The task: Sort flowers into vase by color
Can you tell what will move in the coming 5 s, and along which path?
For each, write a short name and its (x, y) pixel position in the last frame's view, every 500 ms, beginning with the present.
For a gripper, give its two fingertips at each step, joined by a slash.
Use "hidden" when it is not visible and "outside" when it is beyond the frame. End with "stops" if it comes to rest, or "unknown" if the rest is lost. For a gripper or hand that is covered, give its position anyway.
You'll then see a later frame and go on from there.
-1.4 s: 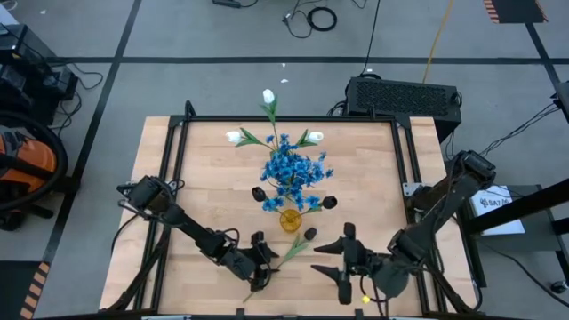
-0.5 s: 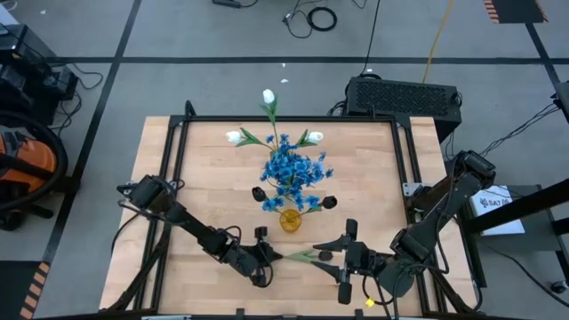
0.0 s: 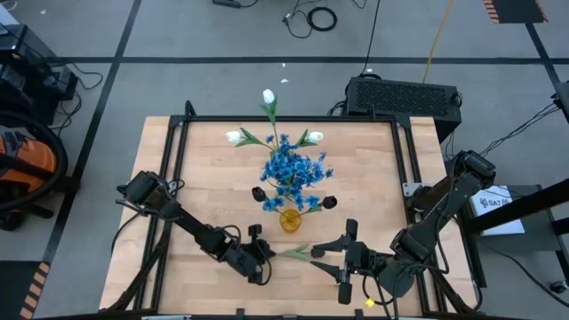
black tulip: (290, 254) (288, 250) (286, 247) (284, 243) (268, 250) (268, 253) (279, 252) (281, 253) (284, 249) (288, 244) (292, 238)
robot's left gripper: (275, 253)/(275, 254) (274, 249)/(274, 256) (277, 255)/(277, 255) (263, 243)/(263, 243) (236, 241)/(236, 242) (256, 246)/(256, 246) (266, 244)/(266, 244) (270, 245)/(269, 246) (267, 246)/(267, 246) (270, 244)/(270, 244) (274, 239)/(274, 240)
robot's right gripper: (311, 261)/(314, 247) (311, 261)/(314, 247) (311, 261)/(314, 247) (315, 257)/(318, 240) (297, 237)/(300, 221) (271, 238)/(271, 223) (270, 242)/(269, 227) (270, 245)/(269, 229) (270, 246)/(268, 231) (271, 246)/(269, 237) (269, 240)/(269, 239)

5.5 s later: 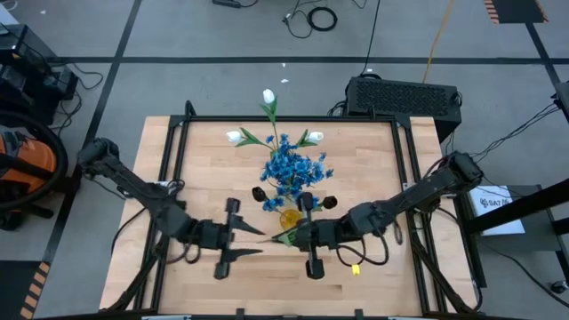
black tulip: (290, 238) (296, 243) (286, 236) (283, 234) (282, 233) (282, 237) (286, 239) (292, 241) (298, 242) (299, 245) (300, 247)
black tulip: (317, 207) (317, 207) (317, 207) (317, 207) (317, 207) (319, 211) (325, 212) (331, 212) (337, 212) (340, 219) (343, 224)
black tulip: (269, 203) (269, 203) (269, 203) (269, 203) (269, 203) (269, 203) (273, 203) (277, 204) (281, 205) stops
amber glass vase: (291, 220) (291, 220) (291, 220) (291, 220) (291, 220) (291, 220) (294, 221) (298, 221) (301, 221) stops
robot's left gripper: (266, 234)/(264, 250) (231, 228)/(227, 245) (232, 232)/(228, 247) (232, 232)/(229, 247) stops
robot's right gripper: (272, 240)/(272, 240) (290, 239)/(290, 239) (276, 227)/(276, 227) (279, 228)/(279, 227) (279, 226)/(279, 226) (280, 228)/(280, 224) (289, 235)/(291, 222) (301, 233)/(304, 219) (301, 234)/(304, 218) (313, 252)/(315, 230) (305, 233)/(310, 212)

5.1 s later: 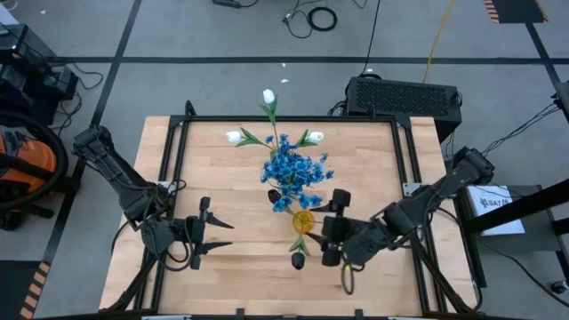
black tulip: (343, 225) (343, 227) (344, 226) (342, 225) (337, 216) (325, 212) (317, 206) stops
robot's left gripper: (234, 229)/(232, 243) (234, 228)/(232, 243) (234, 228)/(232, 242) (234, 226)/(232, 241) (234, 226)/(232, 241) (234, 226)/(232, 241) (234, 226)/(232, 240) (233, 220)/(233, 226) (235, 210)/(235, 211) (232, 204)/(232, 205) (230, 202)/(230, 203)
robot's right gripper: (306, 232)/(310, 211) (341, 224)/(343, 201) (376, 239)/(378, 226) (366, 236)/(367, 231) (347, 216)/(348, 215) (335, 214)/(335, 213) (342, 226)/(344, 220) (355, 221)/(355, 220) (345, 222)/(345, 222) (344, 213)/(344, 213) (342, 209)/(342, 209)

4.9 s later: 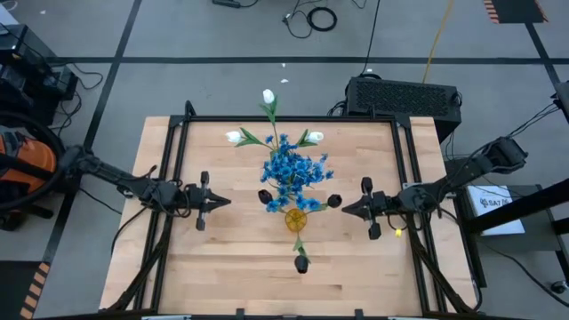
robot's left gripper: (231, 202)/(231, 203) (231, 200)/(231, 200) (230, 193)/(230, 193) (228, 193)/(228, 193) (225, 188)/(225, 189) stops
robot's right gripper: (342, 210)/(342, 210) (339, 201)/(339, 201) (339, 192)/(339, 192) (347, 190)/(347, 190) (350, 190)/(350, 190) (353, 193)/(353, 193) stops

